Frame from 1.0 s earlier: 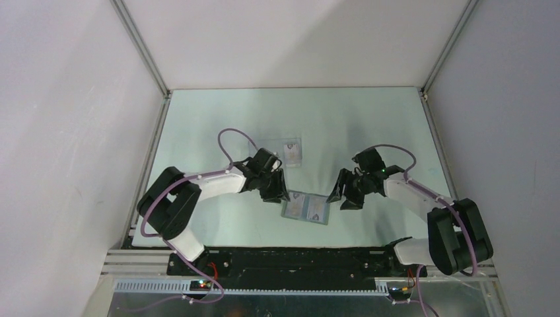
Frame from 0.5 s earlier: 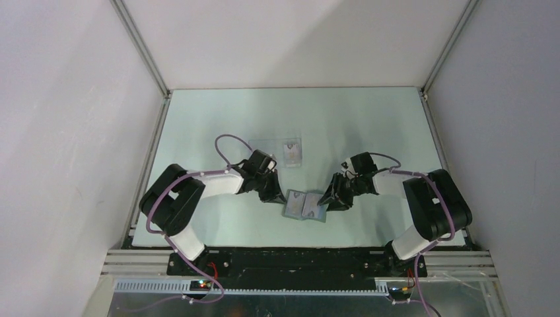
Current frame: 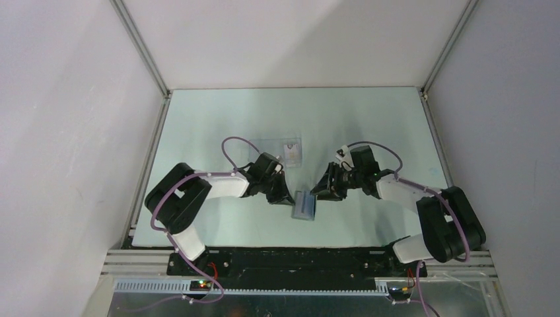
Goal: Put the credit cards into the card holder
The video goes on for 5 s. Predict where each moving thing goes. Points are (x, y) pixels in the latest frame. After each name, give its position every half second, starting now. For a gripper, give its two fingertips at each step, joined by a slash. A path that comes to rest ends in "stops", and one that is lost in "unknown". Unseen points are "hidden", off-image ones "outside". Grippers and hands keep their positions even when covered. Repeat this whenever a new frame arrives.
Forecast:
robot's left gripper: (294, 203)/(294, 203) (293, 203)/(294, 203) (283, 189)/(292, 186) (278, 195)/(279, 194) (283, 201)/(283, 201) (293, 199)/(293, 199) (295, 201)/(295, 201) stops
robot's right gripper: (311, 193)/(316, 197) (298, 199)/(304, 203) (296, 200)/(304, 203) (299, 201)/(299, 201) (298, 202)/(298, 202) (299, 202)/(299, 202) (299, 197)/(302, 198) (303, 203)/(308, 205) (301, 203)/(301, 203) stops

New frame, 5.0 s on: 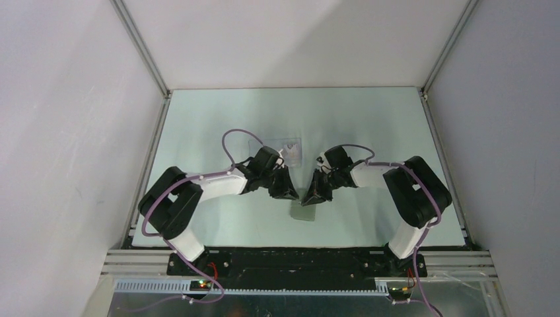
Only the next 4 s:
robot's left gripper: (297, 197)/(298, 197) (301, 201)/(301, 201) (299, 199)/(299, 199) (299, 200)/(299, 200) (298, 203)/(298, 203) (298, 203)/(298, 203) (297, 203)/(297, 203) (266, 176)/(282, 169) (204, 170)/(223, 160)
robot's right gripper: (302, 204)/(302, 204) (301, 204)/(301, 204) (302, 204)/(302, 204) (301, 204)/(301, 204) (301, 205)/(301, 205) (301, 205)/(301, 205) (297, 201)/(304, 204) (310, 177)/(330, 183) (363, 173)/(387, 178)

